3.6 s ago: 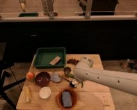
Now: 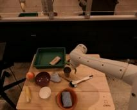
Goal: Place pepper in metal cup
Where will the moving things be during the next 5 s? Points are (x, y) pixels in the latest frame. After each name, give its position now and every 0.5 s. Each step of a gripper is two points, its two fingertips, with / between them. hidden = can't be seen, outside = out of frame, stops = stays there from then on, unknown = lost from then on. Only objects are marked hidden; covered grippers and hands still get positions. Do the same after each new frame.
robot gripper: (64, 62)/(75, 73) (64, 62)/(75, 73) (64, 62)/(74, 73) (63, 62)/(74, 74) (63, 63)/(74, 75) (62, 65)/(74, 75) (62, 66)/(75, 76) (62, 67)/(74, 77) (62, 67)/(74, 77) (62, 66)/(74, 76) (62, 66)/(74, 76)

